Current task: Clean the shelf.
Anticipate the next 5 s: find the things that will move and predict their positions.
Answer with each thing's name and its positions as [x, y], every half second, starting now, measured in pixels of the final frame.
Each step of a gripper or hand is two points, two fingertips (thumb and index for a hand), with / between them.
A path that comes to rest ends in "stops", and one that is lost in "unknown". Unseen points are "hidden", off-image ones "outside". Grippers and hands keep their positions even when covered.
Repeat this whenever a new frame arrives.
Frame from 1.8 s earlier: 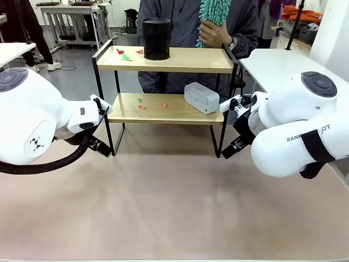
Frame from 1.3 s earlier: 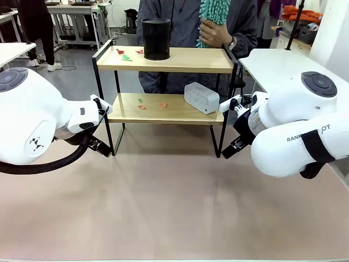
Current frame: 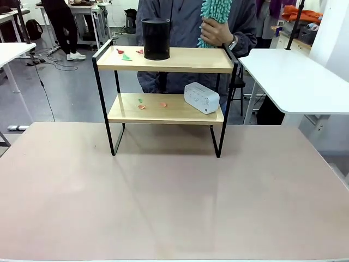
teal microfiber duster: [217, 7] [240, 16] [259, 40] [263, 59] [264, 66] [264, 67] [264, 68] stops
hand on the right: [214, 16]/[202, 18] [227, 29]/[217, 30] [241, 51]/[232, 56] [242, 63]/[232, 71] [240, 67]/[229, 75] [240, 68]/[229, 76] [240, 68]/[229, 76] stops
robot's right gripper: outside outside outside outside outside [343, 93]/outside [337, 89]/[341, 59] [301, 80]/[301, 50] [281, 81]/[278, 52] [277, 86]/[271, 58] [271, 77]/[269, 70]

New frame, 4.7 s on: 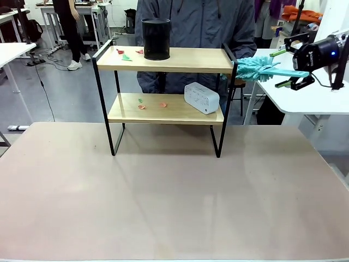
teal microfiber duster: [263, 70] [263, 70] [263, 70] [263, 72] [293, 64] [328, 95] [332, 124] [332, 139] stops
black mesh pen holder: [156, 39] [156, 39] [156, 39] [156, 39] [156, 39] [156, 39] [156, 39] [157, 39] [158, 38] [173, 19] [187, 17]
hand on the left: outside outside outside outside outside outside outside outside [173, 29]/[135, 1] [187, 12]/[161, 1] [187, 7]/[187, 2]
hand on the right: [240, 70]/[229, 77] [240, 70]/[229, 77] [239, 71]/[228, 78] [232, 76]/[222, 79] [224, 97]/[225, 107] outside outside outside [220, 108]/[222, 117] [225, 115]/[228, 124] [222, 111]/[225, 120]
robot's right gripper: [276, 85]/[271, 58] [271, 77]/[269, 71] [270, 77]/[269, 73] [271, 78]/[270, 74] [309, 72]/[308, 68] outside outside stops

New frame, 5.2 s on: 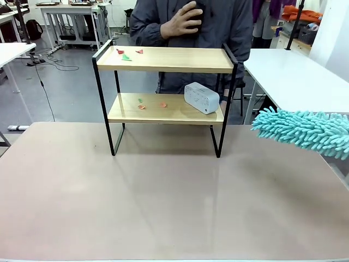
teal microfiber duster: [332, 139] [333, 93] [300, 41] [272, 27] [248, 23] [221, 22] [198, 37] [188, 47] [173, 49] [159, 50] [156, 55]
black mesh pen holder: [192, 19] [187, 23] [185, 20] [191, 18] [199, 18] [207, 18] [211, 18] stops
red paper scrap: [121, 52] [121, 52] [121, 52] [121, 52] [121, 52] [121, 52] [121, 52] [121, 52] [121, 52] [121, 52] [103, 57]
pinkish-red paper scrap: [140, 52] [140, 52] [140, 52] [140, 52] [140, 52] [140, 52] [140, 52] [140, 52] [136, 52] [127, 52] [112, 61]
green triangular paper scrap: [126, 58] [126, 58] [126, 58] [126, 58] [126, 58] [126, 58] [126, 58] [126, 58] [126, 58] [126, 58] [131, 68]
hand on the left: [184, 8]/[195, 3] [183, 11]/[195, 8] [180, 9]/[192, 5] [186, 8]/[198, 4] [194, 8]/[207, 4] [202, 8]/[215, 5] [208, 9]/[221, 5] [211, 9]/[225, 6] stops
hand on the right: [220, 108]/[222, 117] outside outside outside outside [228, 120]/[231, 127] stops
robot's right gripper: outside outside [329, 52]/[326, 49] [309, 56]/[306, 53] [287, 37]/[284, 34] [226, 38]/[222, 37] [205, 58]/[200, 57] [194, 65]/[190, 64] [181, 64]/[177, 64] [171, 69]/[167, 69] [177, 72]/[174, 72]

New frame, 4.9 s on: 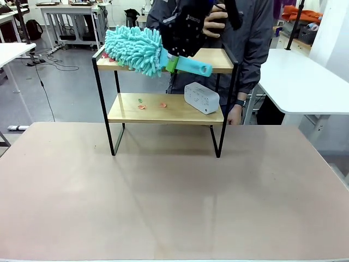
teal microfiber duster: [154, 55] [160, 57] [164, 50] [177, 30] [294, 2] [324, 81] [306, 119] [308, 116] [309, 114] [309, 114] [312, 110]
black mesh pen holder: [214, 19] [214, 19] [215, 18] [216, 18] [216, 16] [195, 8] [161, 37] stops
white box-shaped speaker: [202, 98] [202, 98] [202, 98] [202, 98] [202, 98] [202, 98] [202, 98] [202, 98] [200, 86] [195, 56] [181, 5]
red paper scrap: [105, 55] [92, 99] [81, 160] [78, 162] stops
pinkish-red paper scrap: [112, 60] [120, 111] [134, 181] stops
green triangular paper scrap: [131, 68] hidden [153, 161] stops
hand on the left: [213, 10]/[225, 7] [213, 10]/[226, 7] [212, 10]/[225, 6] [212, 9]/[224, 6] [210, 8]/[224, 4] [202, 2]/[204, 0] [177, 32]/[145, 23] [186, 62]/[166, 62] [190, 71]/[182, 78] [186, 50]/[189, 59] [174, 5]/[191, 1]
hand on the right: [228, 120]/[232, 127] [228, 120]/[232, 126] [228, 119]/[232, 126] [228, 119]/[232, 125] [228, 118]/[232, 125] [228, 118]/[232, 125] [228, 118]/[232, 124] [228, 118]/[232, 124] [227, 117]/[230, 124] [224, 113]/[227, 123] [219, 107]/[221, 116]
robot's right gripper: [173, 71]/[170, 71] [190, 73]/[187, 72] [200, 70]/[199, 69] [205, 63]/[203, 62] [316, 15]/[316, 11] [344, 103]/[345, 99] [313, 136]/[314, 133] [318, 134]/[319, 130] [319, 134]/[319, 130] [319, 134]/[319, 130] [323, 132]/[324, 128]

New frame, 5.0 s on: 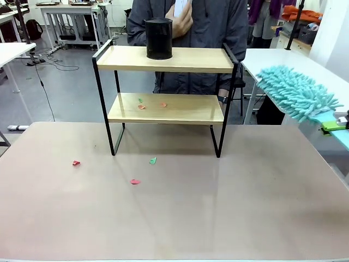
teal microfiber duster: [312, 110] [301, 107] [245, 156] [229, 130] [227, 127] [217, 121] [208, 116] [191, 118] [176, 119] [163, 120] [163, 126]
white box-shaped speaker: [181, 5] [178, 5] [178, 5] [180, 5] [192, 4] [196, 3] [200, 3] stops
small green paper scrap: [140, 100] [140, 100] [140, 100] [140, 100] [140, 100] [140, 100] [140, 100] [140, 100] [138, 101] [130, 102] [125, 116]
orange paper scrap: [141, 107] [141, 107] [141, 107] [141, 107] [141, 107] [141, 107] [141, 107] [141, 107] [139, 108] [130, 111] [120, 129]
orange paper scrap: [164, 105] [164, 105] [164, 105] [164, 105] [164, 105] [164, 105] [164, 105] [163, 105] [154, 105] [137, 108] [134, 124]
hand on the left: [174, 5]/[191, 1] [173, 2]/[188, 0] [173, 2]/[188, 0] [174, 1]/[189, 0] [187, 1]/[201, 0] [191, 1]/[205, 0] [194, 1]/[209, 0] stops
hand on the right: [219, 107]/[221, 116] [218, 106]/[220, 116] [218, 108]/[220, 117] [219, 107]/[221, 116] outside outside outside outside [227, 118]/[231, 124] [227, 118]/[231, 124] outside
robot's right gripper: [323, 132]/[324, 128] [326, 148]/[327, 146] [269, 184]/[268, 183] [237, 152]/[235, 150] [238, 152]/[235, 150] [225, 142]/[223, 140] [209, 138]/[206, 137] [193, 140]/[190, 139] [181, 141]/[178, 140] [174, 143]/[171, 142] [174, 148]/[171, 148]

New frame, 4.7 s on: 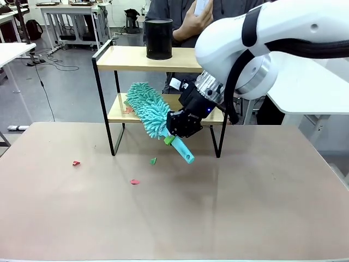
teal microfiber duster: [158, 121] [167, 129] [176, 138] [194, 138] [269, 127] [299, 121] [318, 117] [324, 114] [324, 114] [325, 100] [282, 127]
white box-shaped speaker: [201, 4] [201, 4] [201, 5] [201, 5] [202, 5] [201, 17] [200, 31] [188, 87] [191, 95] [191, 95] hidden
small green paper scrap: [126, 103] [125, 126] [124, 148] stops
orange paper scrap: [127, 112] [116, 140] [105, 169] stops
orange paper scrap: [130, 109] [137, 134] [143, 158] stops
hand on the left: [196, 1]/[211, 0] [196, 1]/[211, 1] [196, 1]/[212, 1] [196, 1]/[212, 1] [197, 2]/[212, 2] [194, 13]/[208, 18] [191, 27]/[202, 38] [181, 74]/[184, 85] [185, 79]/[180, 85] outside outside
robot's left gripper: outside outside outside outside outside outside outside outside outside outside outside/[6, 112]
robot's right gripper: [170, 144]/[167, 143] [184, 154]/[182, 154] [204, 157]/[203, 157] [215, 160]/[215, 159] [298, 162]/[300, 161] [341, 147]/[343, 144] [320, 143]/[320, 141] [327, 142]/[328, 139] [327, 142]/[328, 140] [344, 137]/[347, 135] [328, 167]/[333, 167]

